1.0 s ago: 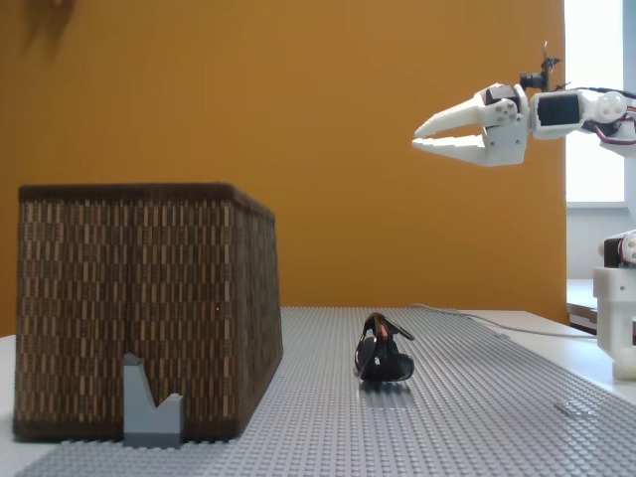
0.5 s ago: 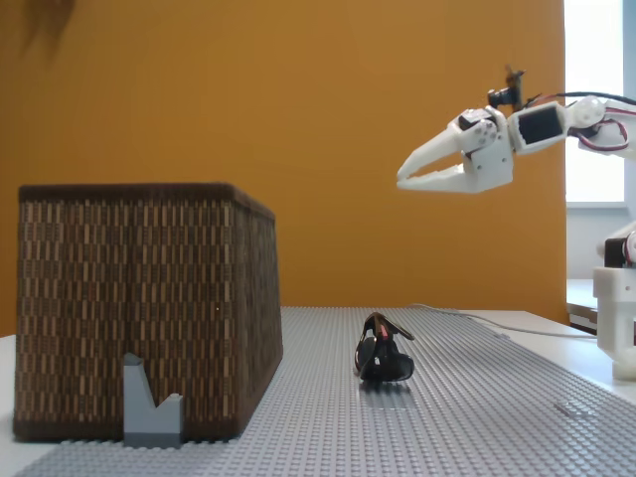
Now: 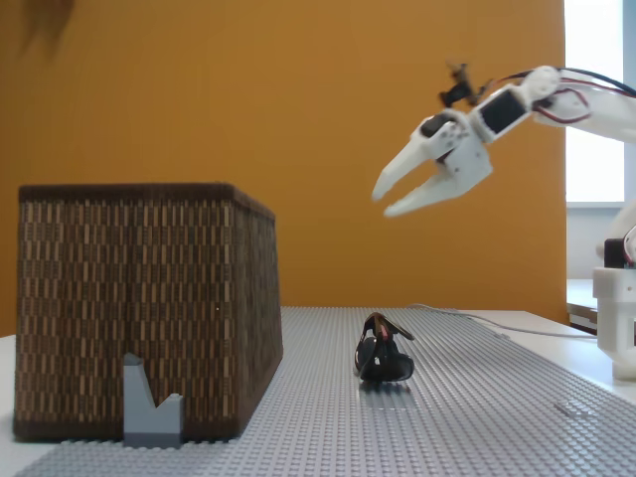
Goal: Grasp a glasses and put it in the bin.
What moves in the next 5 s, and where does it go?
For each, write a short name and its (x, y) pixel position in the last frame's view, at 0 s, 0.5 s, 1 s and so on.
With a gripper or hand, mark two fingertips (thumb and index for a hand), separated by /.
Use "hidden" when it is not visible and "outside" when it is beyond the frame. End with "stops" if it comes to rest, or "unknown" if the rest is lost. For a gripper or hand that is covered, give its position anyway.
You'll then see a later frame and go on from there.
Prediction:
dark sunglasses: (384, 350) (384, 350) (384, 350) (388, 351) (384, 326) (354, 260) (325, 196) (285, 185) (238, 204) hidden hidden
gripper: (384, 208)/(377, 198) (389, 277)/(368, 267) (407, 292)/(376, 281) (405, 330)/(369, 320) (396, 342)/(396, 342) (353, 270)/(353, 270) (323, 161)/(323, 161) (278, 124)/(278, 124) (232, 127)/(232, 127) (197, 199)/(196, 195) (227, 166)/(214, 133)

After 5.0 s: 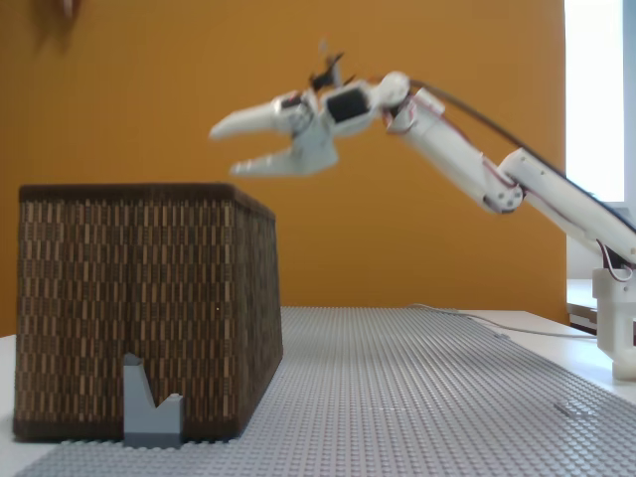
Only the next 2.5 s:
human hand: (75, 0)/(69, 14) (73, 19)/(58, 41) outside outside outside outside
gripper: (227, 166)/(214, 133) (369, 10)/outside (420, 41)/(413, 9) (418, 174)/(395, 147) (419, 193)/(393, 170) (412, 195)/(381, 165)

